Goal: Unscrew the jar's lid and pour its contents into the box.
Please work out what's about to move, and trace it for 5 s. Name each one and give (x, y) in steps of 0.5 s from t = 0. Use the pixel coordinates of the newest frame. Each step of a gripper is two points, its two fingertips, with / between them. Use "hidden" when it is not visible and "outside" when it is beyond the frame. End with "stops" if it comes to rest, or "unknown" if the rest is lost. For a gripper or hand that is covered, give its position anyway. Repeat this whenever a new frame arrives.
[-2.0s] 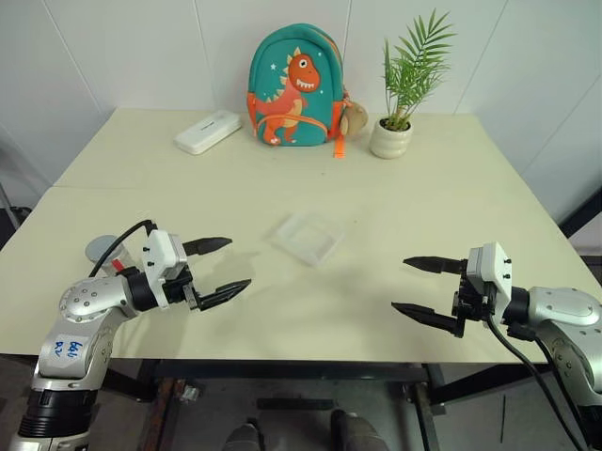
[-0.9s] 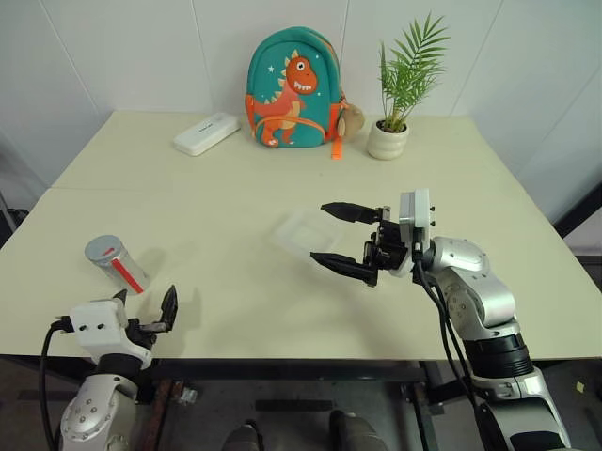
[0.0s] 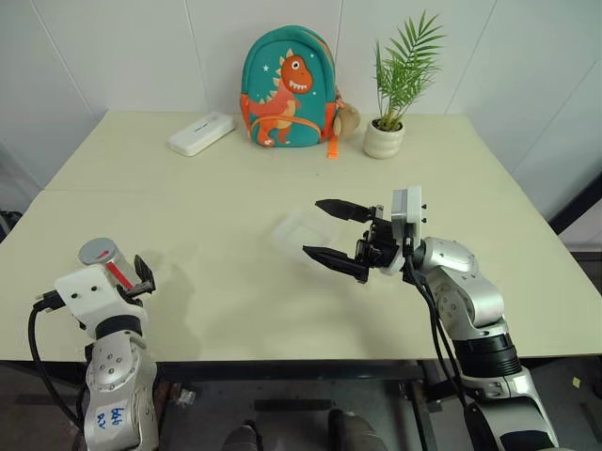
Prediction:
silver jar with red stripe: (113, 270) (113, 270) (112, 269) (115, 263) (223, 219) (283, 235) (287, 231) (287, 231) (288, 256) stops
gray lid with red arrow: (98, 252) (98, 252) (98, 250) (103, 241) (217, 197) (281, 212) (285, 208) (285, 208) (287, 229) stops
left gripper: (87, 271)/(136, 255) (80, 262)/(127, 245) (93, 262)/(128, 251) (95, 255)/(127, 245) (220, 205)/(241, 219) (280, 220)/(294, 242) (283, 215)/(295, 240) (283, 215)/(295, 240) (293, 237)/(305, 263) stops
right gripper: (315, 203)/(302, 247) (317, 199)/(303, 242) (319, 197)/(305, 240) (322, 197)/(307, 240) (309, 181)/(288, 220) (288, 186)/(263, 224) (287, 195)/(267, 225) (287, 195)/(267, 224) (291, 212)/(281, 250) (279, 203)/(267, 244) (264, 194)/(250, 238)

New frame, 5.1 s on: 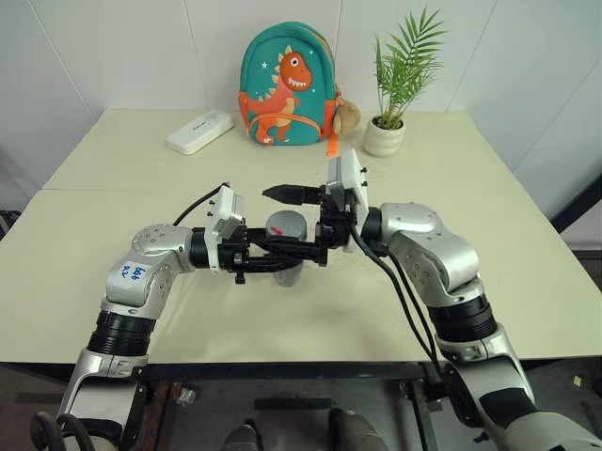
right gripper: (262, 193)/(247, 238) (279, 183)/(264, 228) (343, 176)/(329, 213) (272, 181)/(259, 224) (262, 192)/(248, 235) (297, 179)/(281, 220) (334, 165)/(318, 203) (270, 176)/(256, 219) (262, 183)/(246, 227) (268, 186)/(258, 230) (276, 189)/(266, 232)

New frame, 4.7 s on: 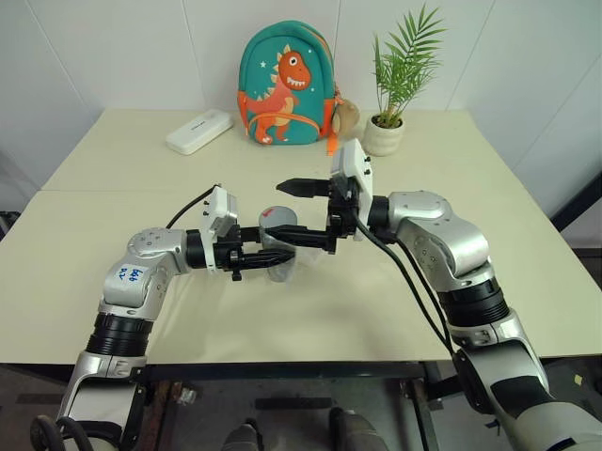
silver jar with red stripe: (279, 248) (279, 249) (279, 249) (278, 247) (275, 247) (273, 243) (274, 236) (272, 207) (259, 175) (274, 148) (294, 146)
gray lid with red arrow: (277, 221) (277, 221) (277, 222) (276, 219) (309, 178) (367, 205) (390, 248) (395, 255) (400, 256) stops
left gripper: (285, 232)/(295, 254) (285, 233)/(295, 255) (285, 233)/(295, 256) (283, 231)/(294, 253) (280, 232)/(291, 255) (278, 230)/(289, 252) (278, 223)/(291, 244) (278, 195)/(288, 215) (264, 154)/(269, 179) (277, 140)/(288, 146) (298, 151)/(312, 143)
right gripper: (276, 187)/(264, 230) (276, 190)/(268, 233) (271, 194)/(264, 235) (266, 200)/(259, 232) (302, 167)/(293, 185) (363, 196)/(350, 207) (394, 228)/(372, 242) (390, 209)/(365, 237) (393, 213)/(368, 245) (396, 224)/(369, 253) (389, 229)/(363, 255)

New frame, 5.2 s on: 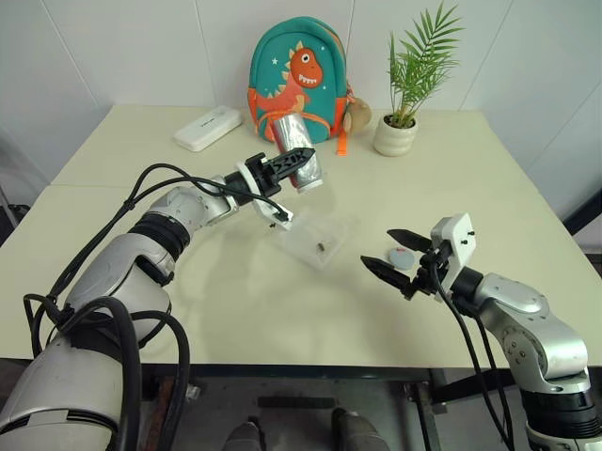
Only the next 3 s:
silver jar with red stripe: (297, 152) (244, 148) (194, 184) (150, 217) stops
left gripper: (301, 158)/(315, 150) (243, 132)/(252, 153) (186, 173)/(206, 182) (134, 212)/(172, 211) (120, 235)/(169, 238) (129, 260)/(169, 279) (209, 250)/(228, 291)
right gripper: (387, 231)/(360, 256) (386, 232)/(359, 258) (368, 222)/(345, 256) (352, 214)/(332, 256) (347, 220)/(330, 261) (354, 225)/(338, 265) (383, 222)/(368, 260)

